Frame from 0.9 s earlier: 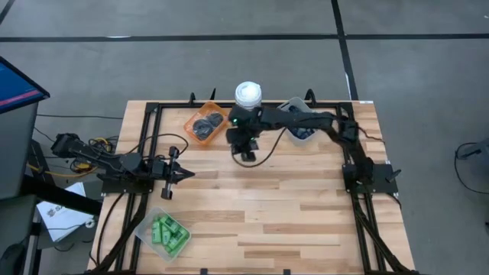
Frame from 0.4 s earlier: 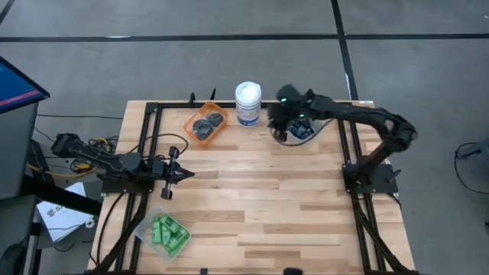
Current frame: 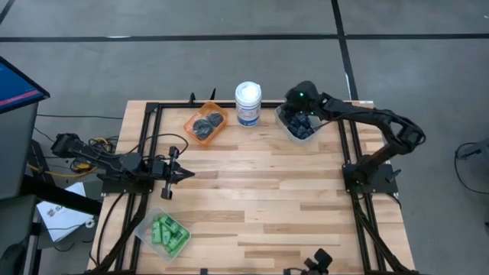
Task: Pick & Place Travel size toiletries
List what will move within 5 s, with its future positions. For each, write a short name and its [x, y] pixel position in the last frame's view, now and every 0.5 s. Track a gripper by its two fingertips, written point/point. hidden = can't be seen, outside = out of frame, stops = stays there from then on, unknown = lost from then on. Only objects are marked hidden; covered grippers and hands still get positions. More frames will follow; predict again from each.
robot's left gripper: [195, 175]/[195, 175] [195, 175]/[195, 175] [195, 174]/[195, 174] [195, 174]/[195, 174] [195, 174]/[195, 174] [195, 174]/[195, 174] [187, 160]/[187, 160] [188, 174]/[188, 174] [194, 159]/[194, 159] [195, 163]/[195, 163] [195, 163]/[195, 163]
robot's right gripper: [281, 107]/[285, 102] [284, 114]/[289, 110] [286, 116]/[293, 110] [299, 123]/[302, 115] [311, 135]/[312, 134] [308, 142]/[308, 142] [307, 145]/[307, 145] stops

